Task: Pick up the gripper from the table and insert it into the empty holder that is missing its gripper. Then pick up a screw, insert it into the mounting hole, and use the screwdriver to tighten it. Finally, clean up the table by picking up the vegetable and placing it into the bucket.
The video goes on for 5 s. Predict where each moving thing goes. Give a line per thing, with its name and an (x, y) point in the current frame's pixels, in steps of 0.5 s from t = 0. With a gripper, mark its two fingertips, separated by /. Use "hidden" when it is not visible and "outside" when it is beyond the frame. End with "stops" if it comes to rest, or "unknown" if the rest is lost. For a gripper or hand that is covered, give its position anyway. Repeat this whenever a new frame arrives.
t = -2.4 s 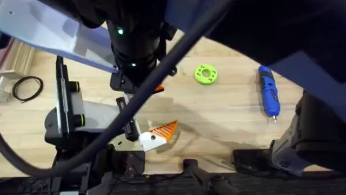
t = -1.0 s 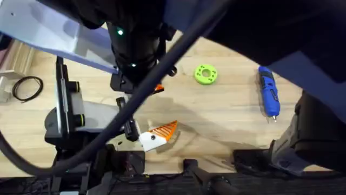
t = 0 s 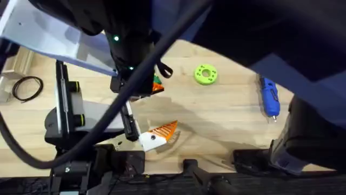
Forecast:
small black screw: hidden hidden hidden hidden hidden (137, 89) (137, 89) (141, 102) (142, 105) stops
left gripper: (164, 89)/(177, 121) (164, 89)/(177, 121) (164, 89)/(177, 121) (164, 89)/(177, 121) (164, 89)/(177, 121) (164, 89)/(177, 121) (164, 89)/(177, 121) (169, 100)/(172, 108) (170, 102)/(171, 105) stops
right gripper: (135, 88)/(138, 88) (135, 88)/(138, 88) (133, 101)/(139, 75) (162, 88)/(170, 66) (191, 75)/(200, 57) (221, 63)/(230, 48) (239, 57)/(252, 46) (256, 60)/(281, 55) (262, 67)/(294, 70) (257, 75)/(288, 79) (249, 83)/(278, 84)

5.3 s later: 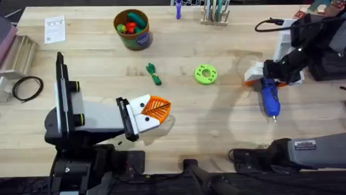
blue electric screwdriver: (269, 92) (267, 91) (266, 84) (268, 45) (227, 13) (185, 6) (170, 19) (149, 31) (136, 39) (126, 46) (117, 53)
right gripper: (247, 84)/(277, 86) (256, 84)/(274, 86) (258, 77)/(274, 79) (262, 34)/(277, 37) outside outside outside (130, 16)/(133, 0) (126, 31)/(127, 11) (120, 50)/(119, 25) (114, 68)/(111, 39)

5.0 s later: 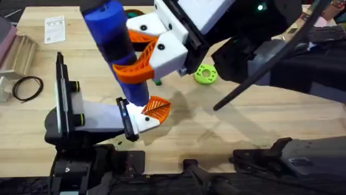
blue electric screwdriver: (117, 53) (115, 54) (114, 55) (114, 56) (114, 56) (115, 55) (115, 56) (115, 57) (115, 58) (116, 59) (116, 60)
right gripper: (114, 68)/(111, 39) (112, 70)/(110, 40) (111, 72)/(109, 42) (110, 73)/(109, 42) (111, 72)/(109, 42) (112, 72)/(110, 41) (112, 72)/(110, 42) (112, 73)/(110, 43) (111, 73)/(109, 44) (112, 75)/(110, 45) (114, 77)/(111, 47)

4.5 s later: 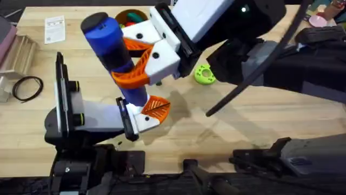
blue electric screwdriver: (116, 59) (116, 60) (107, 37) (145, 24) (203, 23) (236, 44) (252, 60) (248, 63) stops
small black screw: hidden hidden (142, 105) (142, 105) (142, 105) (142, 105) (142, 105) (141, 103) (138, 92) (132, 84) (112, 69)
left gripper: (170, 102)/(170, 104) (170, 102)/(170, 104) (170, 102)/(171, 105) (170, 102)/(171, 105) (170, 102)/(171, 105) (170, 102)/(171, 105) (170, 102)/(171, 105) (169, 100)/(172, 107) (165, 91)/(176, 118) (159, 81)/(175, 109) (139, 61)/(163, 80)
right gripper: (112, 75)/(110, 45) (114, 77)/(111, 47) (102, 56)/(100, 23) (126, 4)/(133, 0) (192, 10)/(204, 5) (223, 42)/(231, 33) (238, 66)/(244, 51) (232, 75)/(239, 47) (220, 62)/(231, 36) (218, 49)/(230, 31) (236, 51)/(241, 39)

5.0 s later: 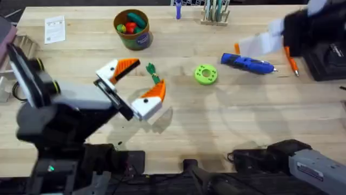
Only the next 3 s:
green toy asparagus bundle: (154, 74) (154, 74) (154, 74) (154, 74) (154, 74) (152, 70) (139, 39)
left gripper: (139, 61)/(163, 80) (142, 58)/(153, 69) (139, 58)/(150, 60) (132, 71)/(158, 66) (142, 81)/(164, 74) (147, 75)/(158, 72) (137, 41)/(143, 39)
right gripper: (236, 51)/(241, 39) (245, 72)/(250, 63) (251, 84)/(255, 77) stops

